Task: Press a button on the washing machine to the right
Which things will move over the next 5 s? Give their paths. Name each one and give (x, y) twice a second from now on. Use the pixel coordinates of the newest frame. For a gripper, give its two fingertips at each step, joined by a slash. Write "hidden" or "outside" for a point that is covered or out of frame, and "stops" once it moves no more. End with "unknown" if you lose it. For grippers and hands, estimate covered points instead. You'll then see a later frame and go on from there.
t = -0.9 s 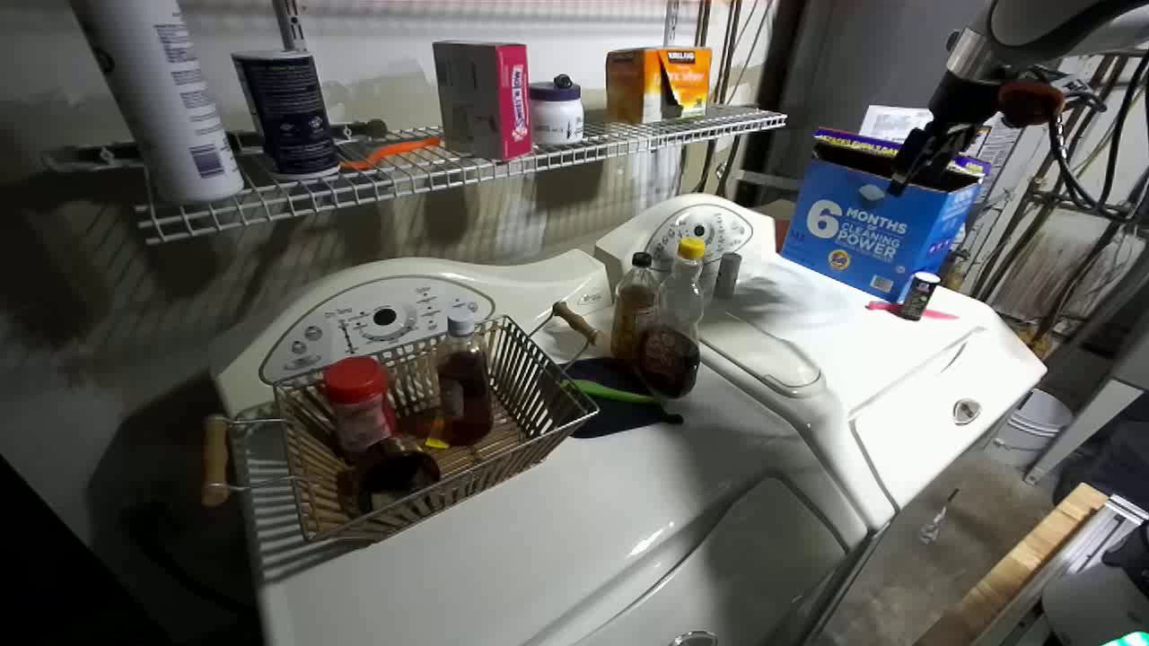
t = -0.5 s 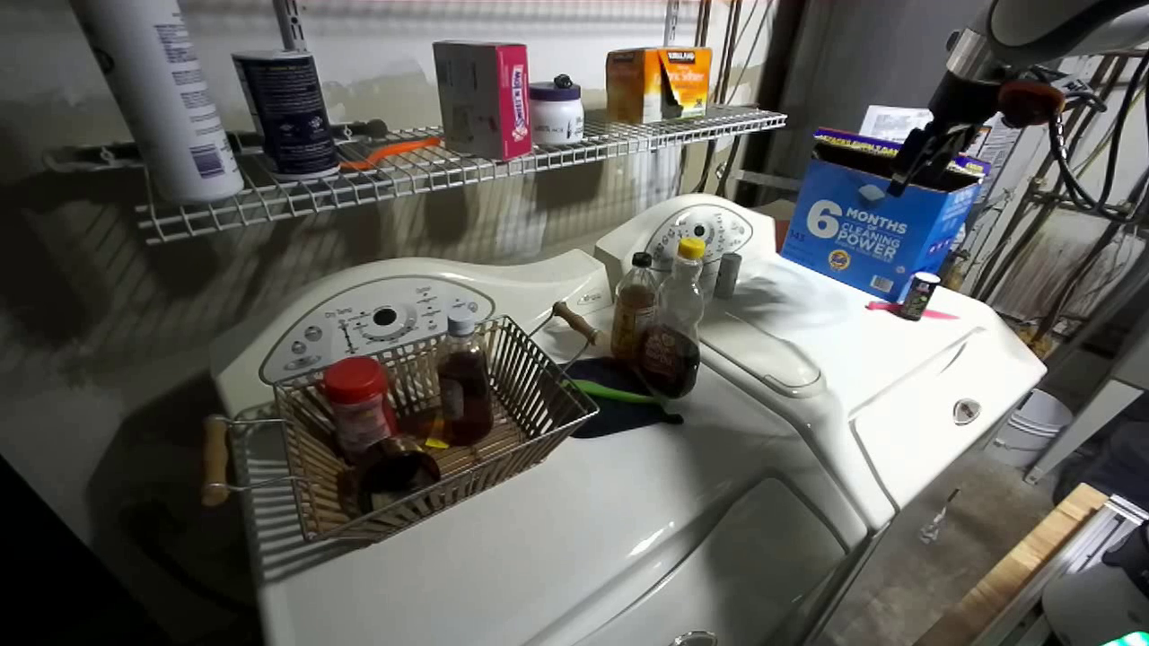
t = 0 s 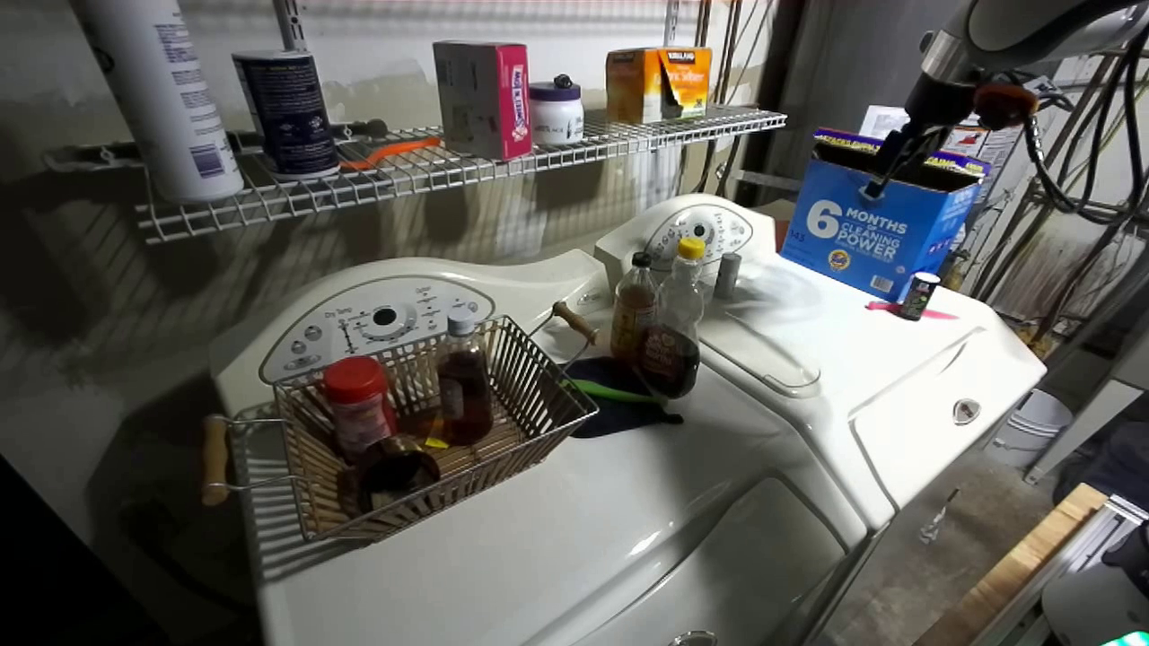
gripper: (905, 178)/(873, 194) (797, 186)/(776, 198) (729, 214)/(721, 218) (702, 224)/(702, 224) (681, 229)/(681, 230) (676, 235)/(676, 235) (677, 237)/(676, 237) (676, 237)/(676, 237) (676, 237)/(676, 237) (676, 237)/(676, 237) (696, 239)/(696, 239)

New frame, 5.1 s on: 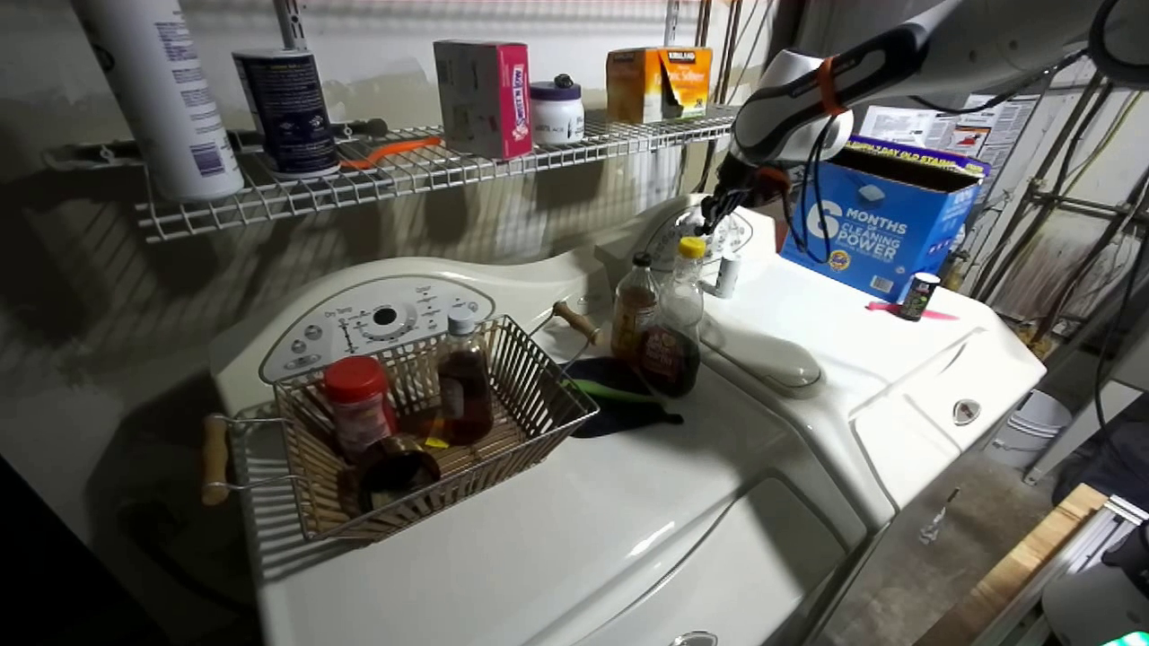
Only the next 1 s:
gripper: (708, 231)/(706, 232) (778, 218)/(769, 224) (905, 194)/(890, 199)

